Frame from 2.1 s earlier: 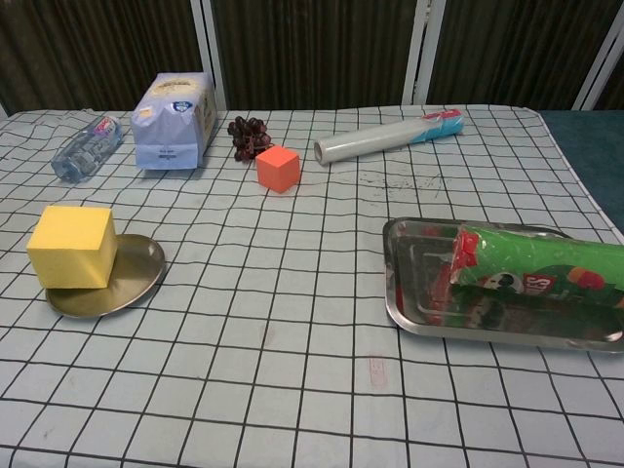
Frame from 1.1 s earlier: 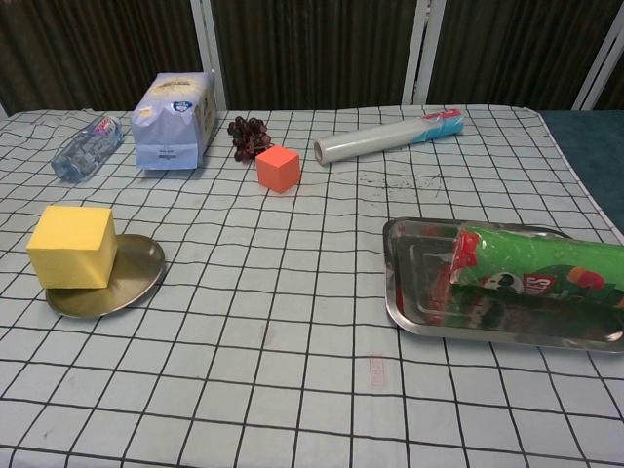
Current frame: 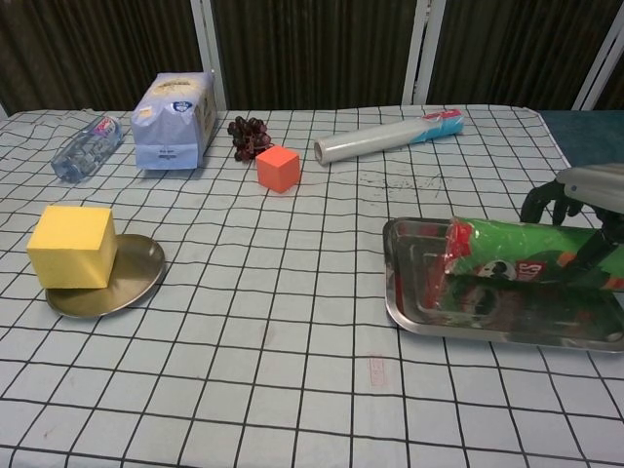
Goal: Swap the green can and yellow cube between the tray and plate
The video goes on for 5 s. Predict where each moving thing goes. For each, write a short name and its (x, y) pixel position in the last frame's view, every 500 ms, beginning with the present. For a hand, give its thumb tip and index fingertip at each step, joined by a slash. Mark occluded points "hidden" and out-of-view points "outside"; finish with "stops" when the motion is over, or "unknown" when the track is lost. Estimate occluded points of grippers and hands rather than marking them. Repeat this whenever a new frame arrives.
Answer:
green can: (545, 254) (520, 210) (393, 163) (326, 167) (277, 206) stops
yellow cube: (74, 247) (74, 247) (74, 247) (74, 247) (74, 247) (74, 247) (74, 247) (74, 247) (74, 247) (76, 245) (113, 249)
left robot hand: outside outside outside outside outside outside outside outside (53, 276)/(109, 192) (86, 271)/(136, 194) (120, 273)/(166, 196)
right robot hand: (552, 279)/(524, 226) (504, 225)/(500, 176) (383, 181)/(377, 132) (318, 185)/(318, 140) (271, 223)/(269, 180) (297, 199)/(276, 106) outside outside outside outside outside

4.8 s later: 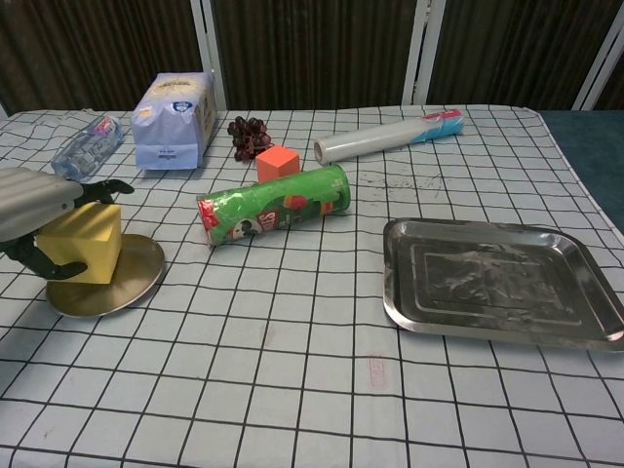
green can: (274, 205) (274, 205) (274, 205) (274, 205) (274, 205) (274, 205) (272, 203) (258, 201) (122, 175) (76, 209) (64, 226)
yellow cube: (80, 243) (163, 259) (215, 277) (218, 292) stops
left robot hand: (86, 266)/(133, 191) (172, 284)/(217, 205) (223, 302)/(268, 220) (214, 280)/(260, 195) (227, 210)/(269, 127) (253, 228)/(302, 154) (246, 234)/(280, 170) (229, 231)/(261, 173) (97, 207)/(130, 144) (53, 246)/(83, 180) (34, 260)/(72, 194)

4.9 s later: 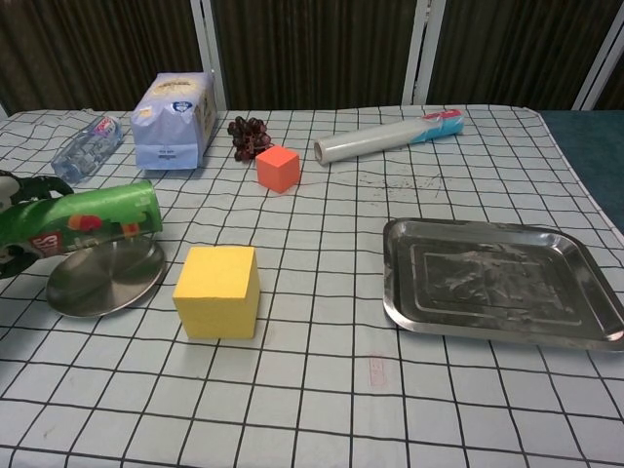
green can: (64, 224) (61, 235) (63, 241) stops
yellow cube: (218, 292) (218, 292) (218, 292) (218, 292) (218, 292) (218, 293) (219, 280) (299, 214) (456, 199) (533, 232) (540, 251)
left robot hand: (36, 257)/(74, 194) (23, 272)/(64, 195) outside outside outside outside outside outside outside outside outside
right robot hand: outside outside outside (544, 269)/(468, 136) (379, 317)/(317, 196) (267, 345)/(219, 240) (245, 322)/(218, 235) (321, 251)/(305, 166) (480, 236)/(460, 152) (569, 261)/(527, 165) (587, 275)/(527, 163)

